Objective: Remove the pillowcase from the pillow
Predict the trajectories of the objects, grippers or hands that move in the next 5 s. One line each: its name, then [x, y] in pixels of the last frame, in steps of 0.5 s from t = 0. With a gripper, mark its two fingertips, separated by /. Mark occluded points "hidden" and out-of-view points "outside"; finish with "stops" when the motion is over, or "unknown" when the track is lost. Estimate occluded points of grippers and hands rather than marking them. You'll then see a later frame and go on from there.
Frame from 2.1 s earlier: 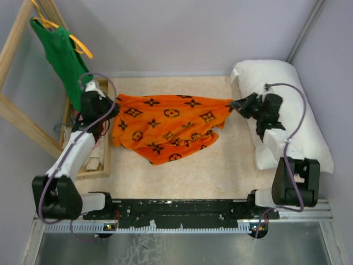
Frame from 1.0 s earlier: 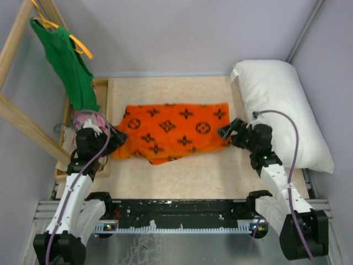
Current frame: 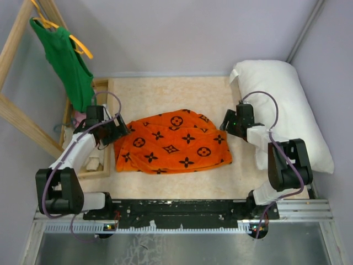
orange patterned pillowcase: [170, 144] [170, 144] [170, 144] [170, 144] [170, 144] [170, 144] [170, 143] [176, 141] stops
robot's left gripper: [116, 140]/[130, 133] [115, 132]/[129, 126] [114, 130]/[129, 124] [115, 131]/[129, 125] [115, 131]/[129, 126] [115, 132]/[130, 126] [116, 133]/[130, 128] [127, 127]/[141, 123] [136, 128]/[145, 126] [131, 125]/[145, 123] [139, 129]/[149, 128]
robot's right gripper: [221, 127]/[231, 131] [217, 130]/[226, 132] [210, 131]/[222, 135] [213, 133]/[223, 140] [210, 137]/[221, 143] [211, 136]/[219, 140] [217, 137]/[217, 137] [227, 123]/[227, 123] [228, 126]/[228, 126] stops

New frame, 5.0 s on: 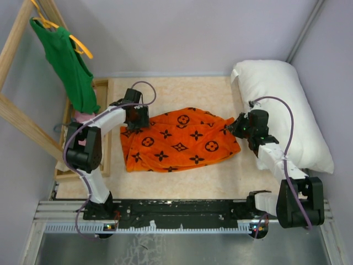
orange patterned pillowcase: [179, 140] [179, 140] [178, 140] [177, 140] [179, 141] [179, 141] [179, 141] [179, 141] [179, 141] [177, 140] [171, 137]
robot's left gripper: [139, 129]/[149, 128] [137, 131]/[148, 130] [134, 132]/[148, 130] [141, 132]/[150, 130] [146, 122]/[146, 122] [145, 126]/[145, 126] [151, 130]/[151, 130] [150, 135]/[150, 135] [144, 134]/[152, 134] [150, 133]/[150, 133] [130, 97]/[130, 97]
robot's right gripper: [228, 127]/[228, 127] [228, 127]/[228, 127] [227, 127]/[227, 127] [227, 128]/[227, 128] [227, 128]/[227, 128] [227, 128]/[227, 128] [227, 129]/[227, 129] [227, 129]/[227, 129] [227, 129]/[227, 129] [227, 129]/[227, 129] [228, 104]/[228, 104]

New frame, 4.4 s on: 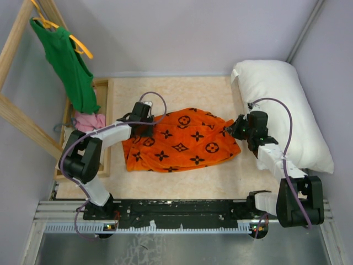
orange patterned pillowcase: [179, 141] [173, 138] [167, 135] [165, 117] [168, 79] [173, 117] [178, 145] [179, 152] [183, 108] [186, 101] [188, 108]
robot's left gripper: [148, 133]/[153, 133] [143, 114]/[143, 114] [108, 100]/[108, 100] [109, 89]/[109, 89] [78, 32]/[78, 32] outside outside [115, 60]/[115, 60] [128, 52]/[128, 52] [131, 73]/[131, 73] [141, 107]/[141, 107]
robot's right gripper: [227, 129]/[227, 129] [229, 117]/[229, 117] [205, 125]/[205, 125] [218, 93]/[218, 93] [237, 15]/[237, 15] outside [349, 42]/[349, 41] [238, 49]/[238, 49] [230, 37]/[230, 37] [230, 65]/[230, 65] [239, 101]/[239, 101]

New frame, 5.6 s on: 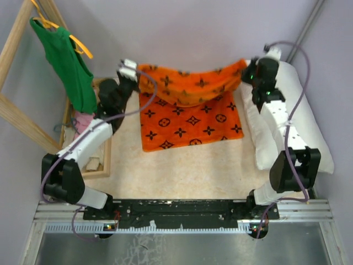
orange patterned pillowcase: [190, 106] [184, 94] [177, 144] [178, 145] [177, 140] [177, 110] [177, 121] [176, 134] [176, 135] [176, 135] [176, 139]
robot's left gripper: [140, 69]/[140, 69] [38, 60]/[38, 60] outside [91, 29]/[91, 29] [132, 69]/[132, 69] [127, 52]/[127, 52] [121, 80]/[121, 80] [123, 122]/[123, 122] [119, 146]/[129, 141] [127, 111]/[145, 108] [133, 137]/[150, 134]
robot's right gripper: [243, 71]/[244, 71] [345, 38]/[345, 38] outside [279, 22]/[279, 22] [227, 68]/[227, 68] [228, 51]/[228, 51] [233, 74]/[233, 74] [233, 131]/[233, 131] [231, 142]/[240, 148] [208, 112]/[227, 114] [200, 141]/[217, 139]

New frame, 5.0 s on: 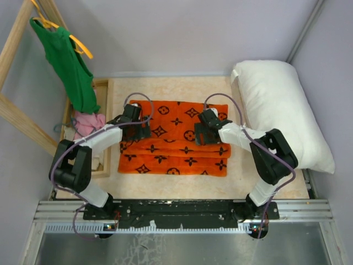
orange patterned pillowcase: [175, 139] [174, 141] [174, 141] [174, 141] [174, 141] [175, 142] [175, 142] [175, 142] [176, 138] [184, 119] [184, 115]
robot's left gripper: [133, 138]/[149, 135] [130, 153]/[147, 150] [132, 165]/[148, 159] [137, 147]/[153, 142] [135, 151]/[152, 147] [130, 106]/[144, 104] [126, 104]/[137, 103] [128, 106]/[138, 106] [138, 105]/[138, 105] [138, 86]/[138, 86] [134, 86]/[134, 86]
robot's right gripper: [200, 143]/[217, 141] [197, 157]/[215, 153] [198, 172]/[217, 167] [192, 149]/[211, 146] [190, 183]/[207, 174] [206, 112]/[224, 116] [220, 113]/[233, 114] [222, 114]/[231, 115] [223, 113]/[223, 113] [227, 80]/[227, 80] [236, 90]/[236, 90]

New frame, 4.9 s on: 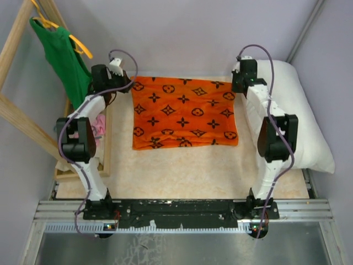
orange patterned pillowcase: [184, 113] [185, 124] [186, 130] [186, 132] [186, 135] [185, 141] [184, 144] [183, 144] stops
robot's left gripper: [135, 83]/[135, 83] [132, 109]/[132, 109] [127, 127]/[141, 126] [139, 94]/[156, 95] [136, 141]/[152, 140] [152, 122]/[161, 122] [164, 157]/[164, 157] [130, 131]/[142, 128] [128, 151]/[135, 144] [134, 156]/[139, 150] [141, 157]/[141, 157]
robot's right gripper: [234, 89]/[234, 89] [238, 114]/[238, 114] [233, 130]/[248, 136] [209, 92]/[229, 95] [213, 140]/[231, 141] [199, 116]/[208, 115] [194, 153]/[194, 153] [198, 137]/[199, 137] [194, 137]/[205, 136] stops

